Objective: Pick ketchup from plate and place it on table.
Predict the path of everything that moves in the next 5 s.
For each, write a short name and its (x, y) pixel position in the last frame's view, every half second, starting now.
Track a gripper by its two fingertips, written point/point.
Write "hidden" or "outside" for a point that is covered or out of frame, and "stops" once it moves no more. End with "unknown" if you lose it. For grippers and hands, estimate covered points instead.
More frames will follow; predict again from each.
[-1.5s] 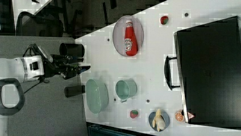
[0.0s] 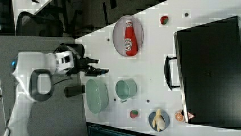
red ketchup bottle: (130, 40) (130, 40) (130, 40) (131, 40) (131, 39) (132, 38) (125, 40) (112, 46) (100, 52) (119, 67) (144, 81)
black robot gripper: (109, 71)/(99, 61) (118, 61)/(109, 57) (126, 53)/(119, 51) (131, 47)/(125, 45) (135, 43)/(128, 42) (138, 39)/(132, 39) (131, 42)/(123, 42) (119, 50)/(110, 49) (107, 57)/(98, 56) (125, 72)/(116, 71) (148, 86)/(140, 83)

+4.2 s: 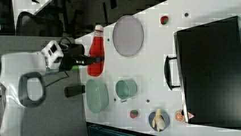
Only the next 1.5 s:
red ketchup bottle: (96, 54) (129, 74) (145, 80) (147, 75)
black robot gripper: (104, 59)/(93, 59) (134, 79)/(126, 77) (147, 84)/(140, 82) (146, 78)/(138, 76)

